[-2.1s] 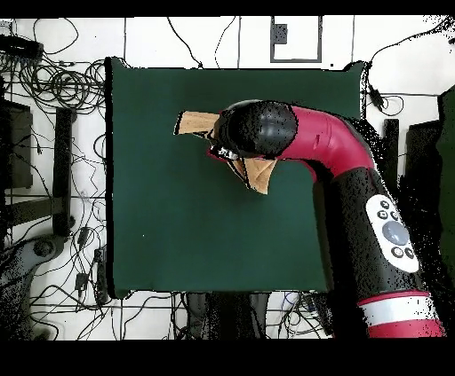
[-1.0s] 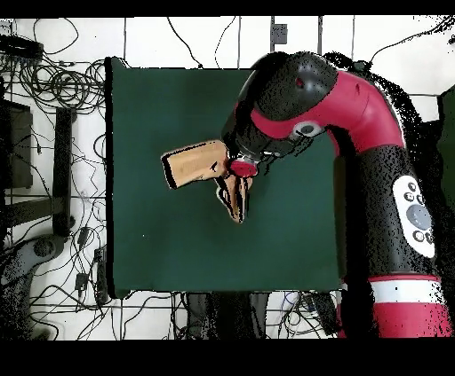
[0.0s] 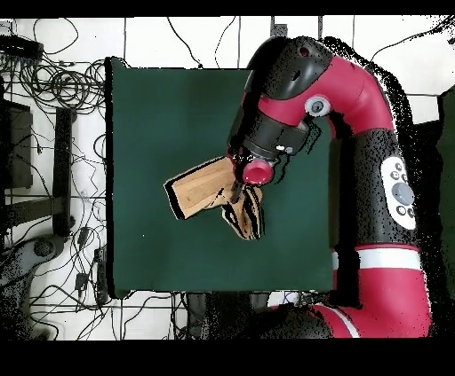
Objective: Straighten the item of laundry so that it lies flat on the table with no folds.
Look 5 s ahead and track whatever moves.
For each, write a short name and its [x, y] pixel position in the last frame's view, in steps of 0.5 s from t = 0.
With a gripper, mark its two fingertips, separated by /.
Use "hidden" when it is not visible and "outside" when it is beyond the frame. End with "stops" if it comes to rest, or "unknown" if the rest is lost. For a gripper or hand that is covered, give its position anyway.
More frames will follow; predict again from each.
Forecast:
orange towel: [217, 194] [233, 218] [240, 234] [263, 179] [294, 140] [284, 163] [270, 197] [271, 192] [270, 192] [269, 187] [265, 164]
gripper: [232, 200]/[232, 200] [240, 226]/[240, 226] [250, 239]/[250, 239] [275, 173]/[275, 173] [297, 128]/[297, 128] [277, 196]/[277, 196] [271, 207]/[271, 207] [275, 176]/[275, 176] [270, 173]/[270, 173] [262, 172]/[262, 172] [270, 126]/[270, 126]

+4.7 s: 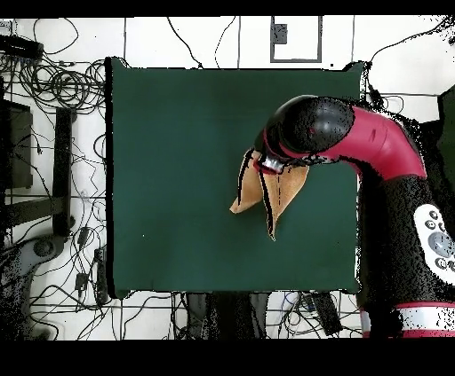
orange towel: [269, 183] [262, 151] [265, 130] [266, 126] [282, 134] [309, 146] [317, 135] [326, 132] [320, 114] [318, 112] [313, 95]
gripper: [261, 159]/[261, 159] [281, 104]/[281, 104] [293, 74]/[293, 74] [297, 76]/[297, 76] [310, 115]/[310, 115] [343, 136]/[343, 136] [357, 130]/[357, 130] [356, 116]/[356, 116] [347, 95]/[347, 95] [341, 85]/[341, 85] [336, 66]/[336, 66]

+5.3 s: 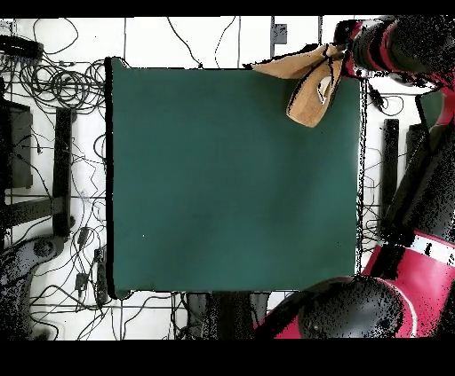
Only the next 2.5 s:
orange towel: [308, 79] [299, 80] [289, 78] [288, 78] [291, 79] [293, 83]
gripper: [334, 53]/[334, 53] [321, 51]/[321, 51] [297, 59]/[297, 59] [283, 72]/[283, 72] [279, 91]/[279, 91] [273, 108]/[273, 108]

